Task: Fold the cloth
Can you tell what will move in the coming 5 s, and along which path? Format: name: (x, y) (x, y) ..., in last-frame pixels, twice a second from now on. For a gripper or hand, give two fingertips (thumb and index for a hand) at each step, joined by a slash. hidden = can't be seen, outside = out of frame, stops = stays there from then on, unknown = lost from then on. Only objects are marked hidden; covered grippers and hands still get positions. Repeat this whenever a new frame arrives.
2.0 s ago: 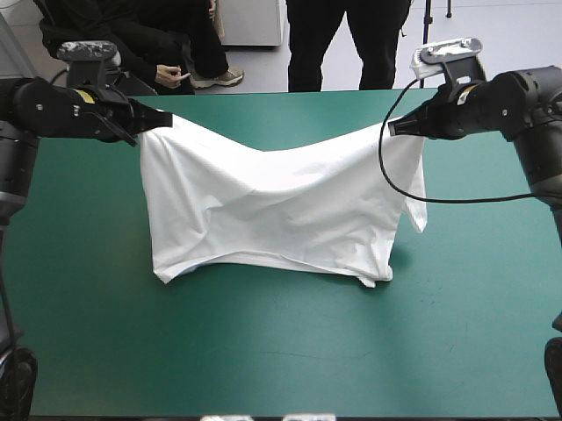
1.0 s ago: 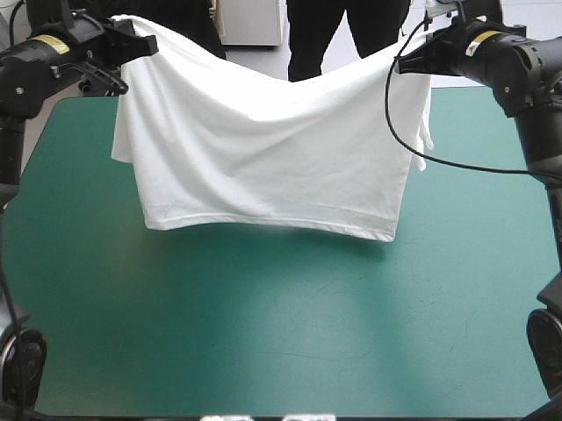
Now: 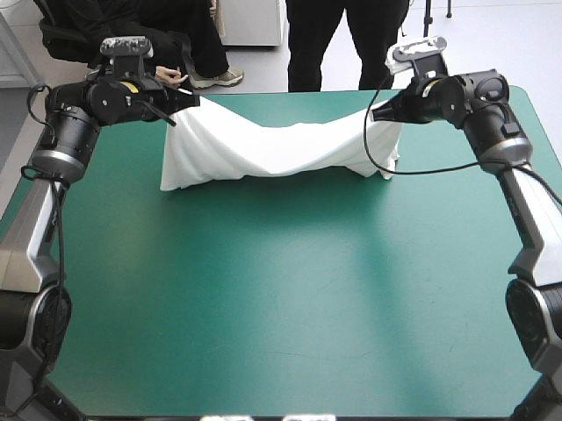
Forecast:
white cloth: (274, 147) (288, 197) (287, 222) (287, 241) (288, 241) (288, 241) (288, 241) (288, 241) (286, 241) stops
left gripper: (178, 103)/(180, 105) (167, 237)/(169, 239) (162, 266)/(169, 277) (150, 267)/(155, 288) (142, 224)/(142, 248) (142, 219)/(142, 243) (141, 220)/(141, 244) (140, 220)/(140, 244) (140, 220)/(140, 244) (145, 223)/(146, 246) (151, 226)/(154, 250)
right gripper: (396, 109)/(395, 111) (406, 245)/(405, 246) (415, 265)/(408, 277) (425, 254)/(421, 277) (428, 208)/(433, 234) (415, 183)/(415, 206) (409, 194)/(406, 213) (408, 209)/(405, 217) (390, 197)/(388, 200) (375, 182)/(374, 189) (368, 174)/(371, 188)

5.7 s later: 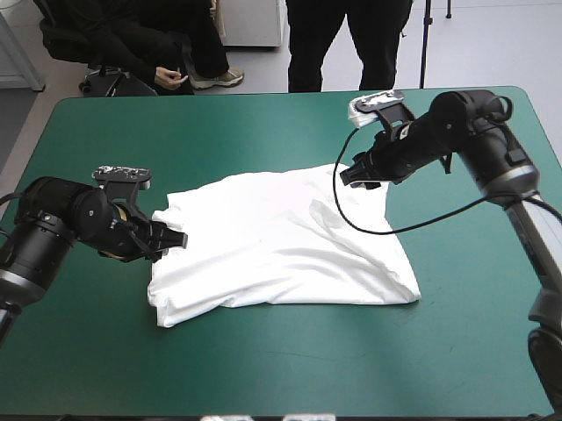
white cloth: (279, 242) (279, 242) (279, 241) (279, 241) (279, 241) (279, 241) (278, 234) (278, 208) (277, 195) (276, 189) (276, 189)
left gripper: (161, 232)/(165, 254) (164, 265)/(176, 283) (166, 298)/(186, 311) (171, 307)/(187, 316) (177, 310)/(186, 315) (182, 313)/(185, 314) (173, 294)/(176, 295) (166, 228)/(168, 229) (174, 181)/(177, 182) (185, 176)/(194, 177) (181, 173)/(207, 174)
right gripper: (360, 164)/(365, 188) (365, 163)/(372, 188) (370, 162)/(378, 189) (383, 199)/(387, 223) (397, 243)/(396, 264) (410, 287)/(405, 303) (405, 282)/(404, 285) (399, 217)/(398, 219) (397, 180)/(395, 182) (393, 171)/(387, 173) (399, 163)/(384, 171)

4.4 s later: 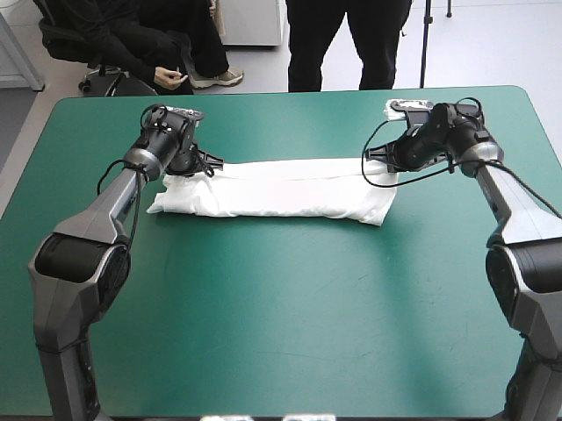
white cloth: (277, 189) (276, 189) (276, 189) (275, 189) (272, 188) (269, 184) (265, 179) (256, 176) (253, 176) (239, 179) (225, 182)
left gripper: (187, 174)/(190, 175) (179, 180)/(206, 181) (192, 153)/(213, 155) (273, 186)/(283, 188) (283, 199)/(285, 200) (283, 199)/(285, 200) (283, 199)/(285, 200) (283, 199)/(285, 200) (233, 176)/(235, 177) (154, 216)/(156, 219) (120, 257)/(121, 262)
right gripper: (393, 168)/(391, 170) (396, 174)/(378, 178) (405, 133)/(402, 151) (399, 136)/(395, 155) (392, 151)/(388, 169) (371, 154)/(368, 166) (351, 157)/(349, 162) (325, 148)/(323, 151) (324, 147)/(322, 150) (279, 152)/(277, 154) (219, 171)/(217, 174)
human hand on the left: (179, 72)/(182, 80) (179, 72)/(182, 80) (179, 72)/(182, 80) (179, 72)/(182, 80) (179, 72)/(182, 80) (179, 72)/(182, 80) (179, 72)/(182, 80) (179, 72)/(182, 80) (179, 72)/(183, 80) (183, 73)/(187, 81) (203, 13)/(210, 23)

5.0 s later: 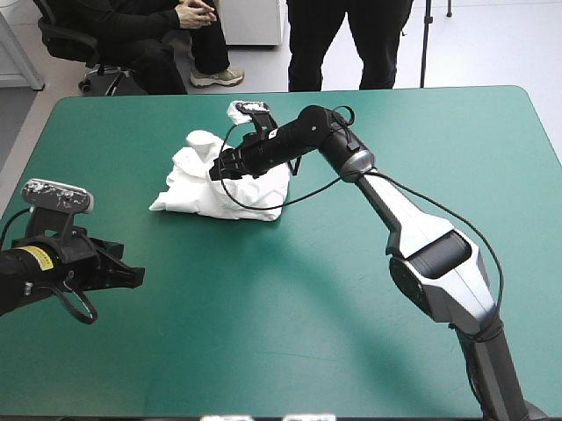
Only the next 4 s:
white cloth: (224, 182) (221, 188) (221, 188) (221, 188) (223, 188) (292, 190) (364, 195) (427, 202) (490, 209)
left gripper: (119, 260)/(119, 264) (130, 257)/(131, 261) (131, 253)/(132, 257) (132, 251)/(133, 255) (132, 251)/(133, 255) (134, 252)/(135, 257) stops
right gripper: (215, 172)/(213, 175) (250, 173)/(243, 185) (275, 168)/(270, 183) (273, 177)/(265, 193) (276, 188)/(273, 192) (344, 191)/(342, 193) (415, 198)/(414, 200) (478, 211)/(477, 214) (540, 225)/(540, 228)
human hand on the left: (205, 10)/(212, 20) (200, 20)/(208, 30) (202, 16)/(212, 27) (207, 12)/(216, 19) (206, 7)/(215, 10) (205, 6)/(214, 8) (206, 7)/(214, 11) (207, 11)/(214, 17) (208, 14)/(215, 23)
human hand on the right: (193, 5)/(213, 11) (186, 14)/(207, 25) (191, 13)/(206, 22) (194, 9)/(212, 16) (194, 5)/(208, 10) (194, 4)/(208, 9) (193, 5)/(208, 10) (191, 7)/(207, 14) (189, 10)/(206, 18)

